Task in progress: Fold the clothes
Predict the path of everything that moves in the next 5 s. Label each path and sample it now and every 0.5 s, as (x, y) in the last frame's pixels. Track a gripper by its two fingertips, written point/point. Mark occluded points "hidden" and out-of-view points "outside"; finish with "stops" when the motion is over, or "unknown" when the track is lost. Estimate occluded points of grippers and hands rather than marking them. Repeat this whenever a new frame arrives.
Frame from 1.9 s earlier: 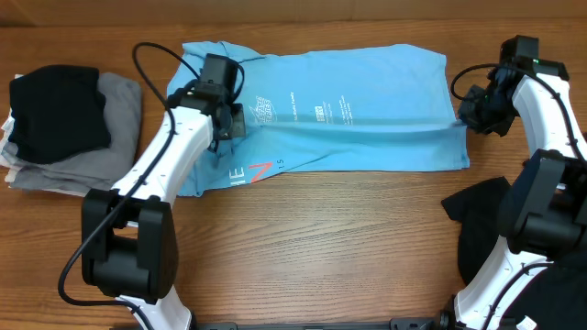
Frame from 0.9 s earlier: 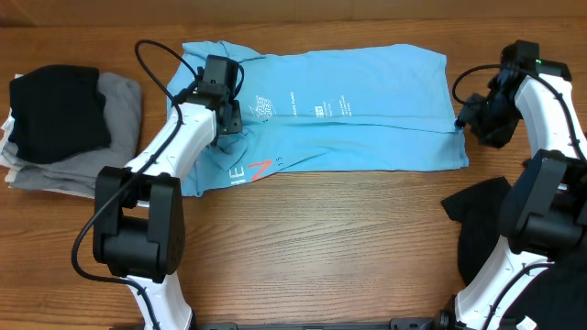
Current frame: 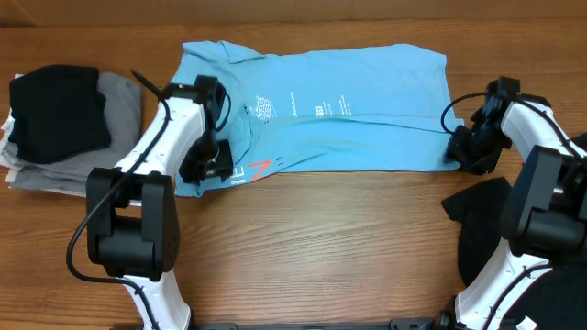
light blue t-shirt: (314, 114) (314, 115) (328, 128) (331, 130) (329, 134) (323, 150) stops
robot's left gripper: (199, 185)/(221, 181) (191, 197)/(213, 193) (170, 218)/(190, 214) (176, 202)/(204, 192) (196, 200)/(199, 199) (180, 234)/(180, 234) (146, 206)/(189, 191) (164, 97)/(205, 87) (188, 68)/(222, 62) (205, 75)/(225, 68) (216, 71)/(218, 70)
robot's right gripper: (445, 163)/(457, 169) (454, 172)/(454, 173) (477, 196)/(477, 196) (479, 199)/(479, 199) (479, 199)/(479, 199) (479, 214)/(480, 214) (471, 191)/(499, 210) (475, 165)/(502, 185) (474, 165)/(500, 185) (474, 164)/(501, 183) (482, 164)/(495, 174)

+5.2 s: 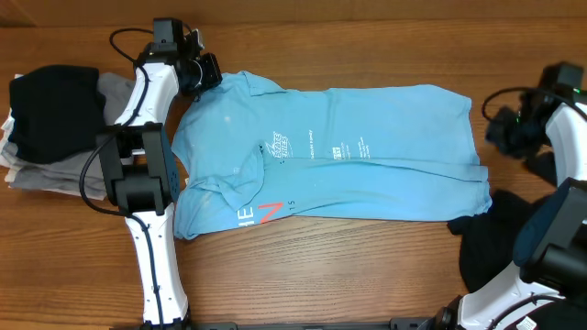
light blue t-shirt: (324, 154) (324, 154) (324, 154) (324, 155) (324, 156) (326, 169) (327, 184) (327, 188) stops
robot's left gripper: (221, 78)/(221, 78) (226, 88)/(226, 88) (225, 89)/(225, 89) (225, 91)/(225, 91) (217, 79)/(217, 79) (202, 117)/(202, 117) (197, 144)/(198, 144) (204, 187)/(204, 187) (191, 198)/(207, 191) (188, 198)/(210, 190) (219, 183)/(239, 177)
robot's right gripper: (484, 140)/(496, 148) (449, 67)/(471, 75) (437, 89)/(454, 96) (443, 98)/(444, 98) (452, 105)/(452, 105) (484, 135)/(484, 135) (488, 157)/(488, 157) (489, 167)/(490, 168) (486, 172)/(500, 178) (483, 168)/(506, 177) (464, 174)/(492, 182)

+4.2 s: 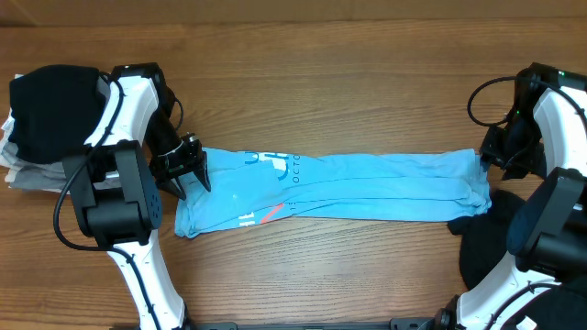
light blue t-shirt: (327, 189) (326, 189) (324, 189) (323, 189) (338, 181) (338, 181) (337, 181) (337, 180) (325, 182) (302, 186) (296, 186)
robot's left gripper: (187, 199)/(210, 191) (197, 189)/(217, 181) (220, 183)/(240, 177) (220, 183)/(239, 177) (199, 178)/(215, 171) stops
robot's right gripper: (485, 172)/(503, 179) (478, 168)/(503, 177) (458, 177)/(486, 184) (467, 183)/(467, 184) (482, 155)/(482, 155) (469, 155)/(500, 164) (463, 164)/(486, 171) (472, 171)/(472, 172) (457, 151)/(457, 151) (361, 156)/(361, 156) (340, 168)/(340, 168)

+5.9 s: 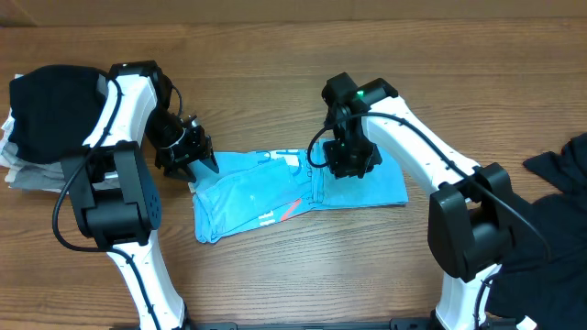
light blue t-shirt: (296, 185) (296, 185) (296, 185) (296, 185) (296, 185) (296, 185) (289, 184) (248, 171) (262, 173) (289, 180) (289, 180)
robot's left gripper: (197, 181)/(218, 172) (194, 185)/(219, 174) (193, 186)/(218, 174) (193, 186)/(218, 174) (190, 188)/(217, 177) (185, 202)/(219, 191) (215, 203)/(216, 203) (159, 154)/(160, 154) (257, 144)/(259, 144) (304, 156)/(309, 157) (280, 165)/(286, 167)
robot's right gripper: (337, 177)/(350, 175) (327, 176)/(350, 172) (311, 187)/(331, 181) (335, 199)/(336, 199) (330, 195)/(348, 190) (343, 155)/(386, 151) (346, 153)/(390, 151) (394, 139)/(438, 146) (404, 140)/(448, 149) stops

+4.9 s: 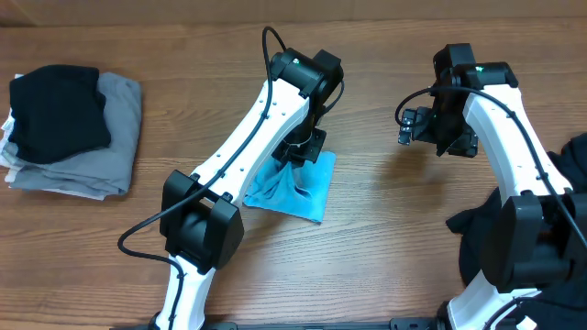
robot's left gripper: (287, 165)/(292, 167) (285, 157)/(298, 162) (237, 112)/(268, 113) (219, 142)/(247, 135) (227, 160)/(255, 154) stops
robot's right gripper: (404, 144)/(449, 153) (404, 145)/(449, 153) (381, 143)/(421, 149) (291, 149)/(326, 135) (287, 148)/(309, 137) (322, 155)/(323, 155) (359, 163)/(378, 162) (300, 183)/(319, 180) (278, 195)/(299, 189) (269, 201)/(290, 192) (283, 200)/(283, 200)

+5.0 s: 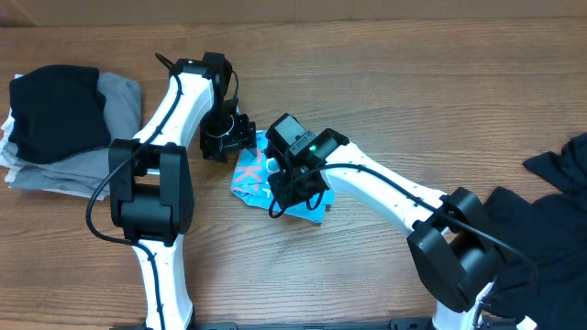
light blue t-shirt: (287, 174) (288, 174) (290, 176) (290, 176) (290, 176) (290, 180) (288, 200) stops
robot's left gripper: (227, 161)/(256, 154) (227, 162)/(256, 155) (224, 170)/(253, 163) (217, 165)/(245, 160) (238, 101)/(267, 99) (240, 147)/(268, 148) (226, 193)/(248, 194) (243, 127)/(276, 124) (280, 148)/(296, 149) (273, 157)/(288, 159) (271, 151)/(290, 154)
robot's right gripper: (283, 200)/(283, 200) (345, 193)/(345, 193) (331, 218)/(340, 217) (341, 206)/(351, 206) (334, 188)/(339, 189) (314, 206)/(318, 206) (353, 185)/(357, 186) (360, 190)/(370, 192) stops

